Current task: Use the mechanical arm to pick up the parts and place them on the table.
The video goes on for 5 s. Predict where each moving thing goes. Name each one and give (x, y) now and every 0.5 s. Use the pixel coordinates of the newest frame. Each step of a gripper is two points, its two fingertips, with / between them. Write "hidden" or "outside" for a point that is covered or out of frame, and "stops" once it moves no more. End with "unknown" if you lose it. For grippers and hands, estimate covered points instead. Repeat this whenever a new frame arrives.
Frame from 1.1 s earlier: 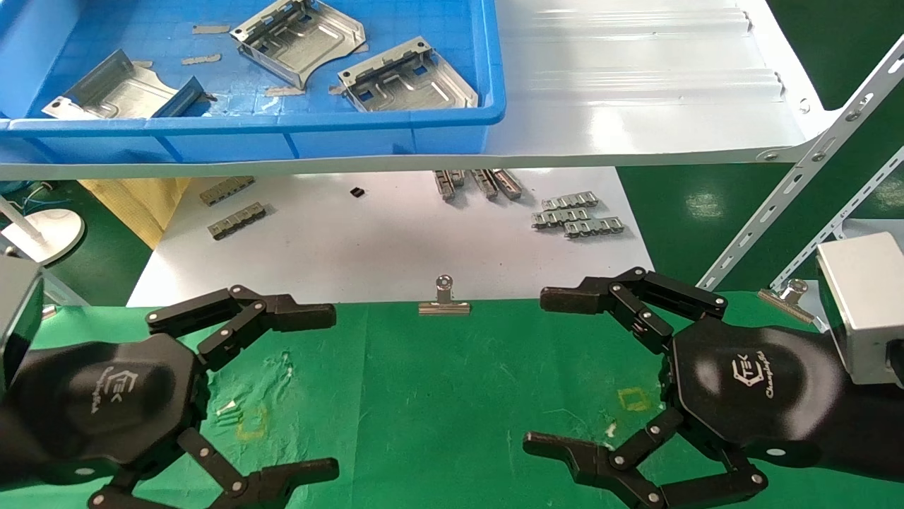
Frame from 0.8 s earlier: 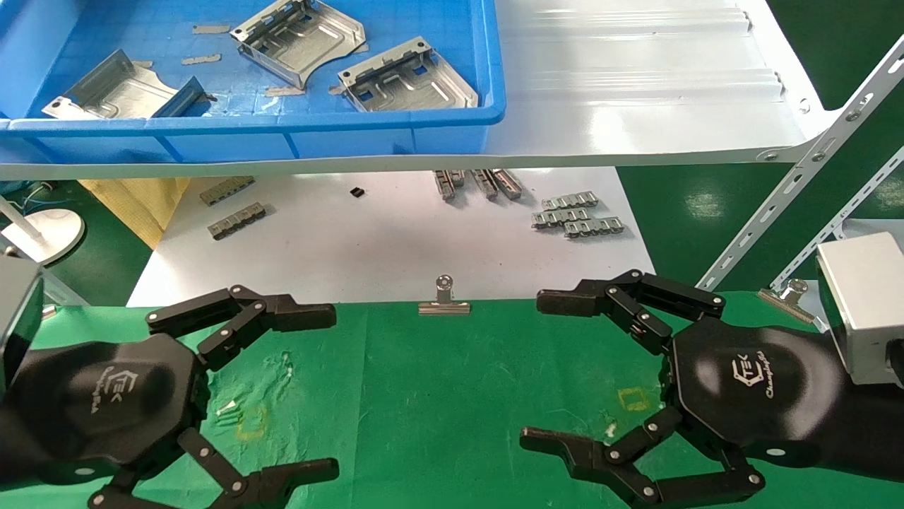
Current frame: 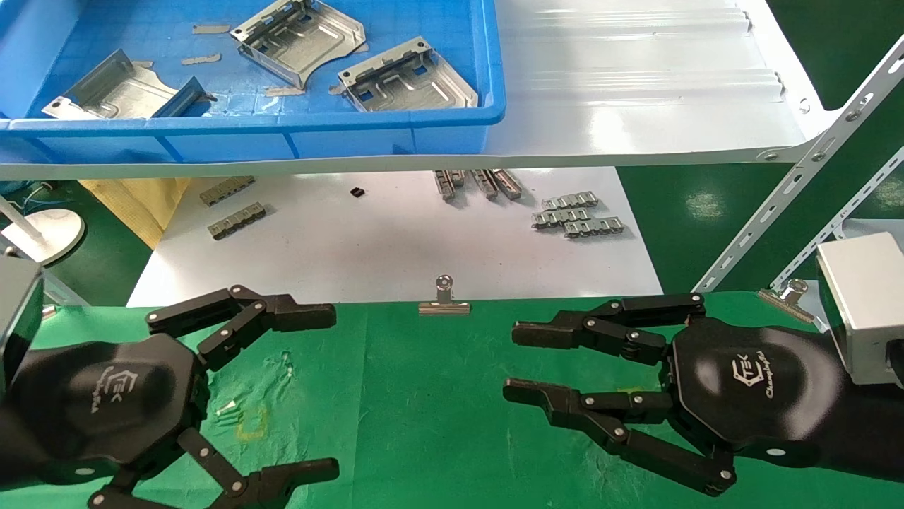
stamped metal bracket: (299, 40) (299, 40) (299, 40) (299, 40) (299, 40) (298, 38) (292, 26) (308, 8) (312, 81) (273, 286) (249, 398)
robot's left gripper: (334, 449)/(331, 323) (337, 344)/(325, 229) outside (305, 4)/outside (296, 23)/outside (284, 19)/outside outside outside (298, 2)/outside (261, 236)/(260, 224) (250, 355)/(250, 345)
robot's right gripper: (512, 397)/(517, 331) (509, 371)/(510, 353) (509, 366)/(509, 358) (509, 365)/(509, 358) (509, 365)/(509, 358) (509, 368)/(510, 356) (511, 389)/(514, 337) (522, 423)/(528, 313) (532, 441)/(538, 301) stops

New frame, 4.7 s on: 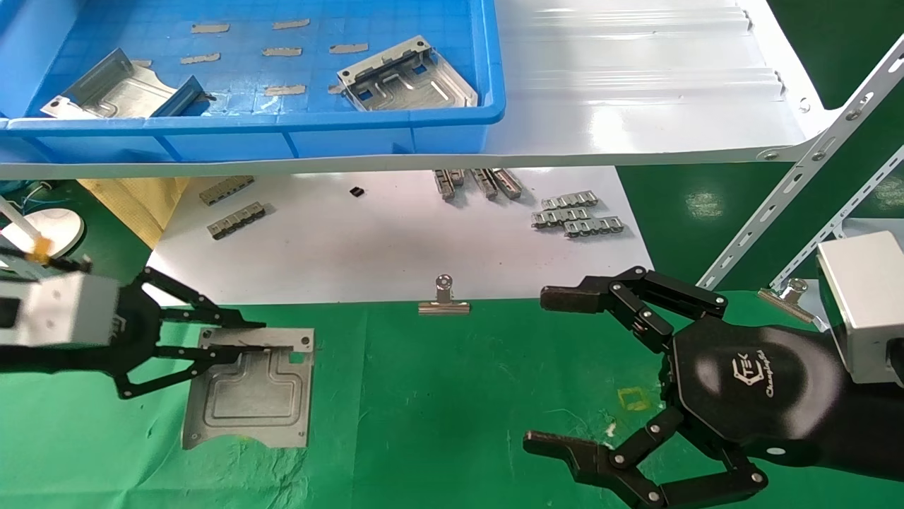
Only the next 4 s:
stamped metal bracket: (250, 387) (248, 405) (253, 414) stops
robot's left gripper: (254, 304)/(253, 293) (248, 369)/(248, 359) (252, 376)/(252, 359) (250, 374)/(244, 336) (269, 373)/(258, 312) (294, 366)/(281, 293) (314, 374)/(302, 288) (330, 422)/(324, 309) (334, 461)/(333, 329)

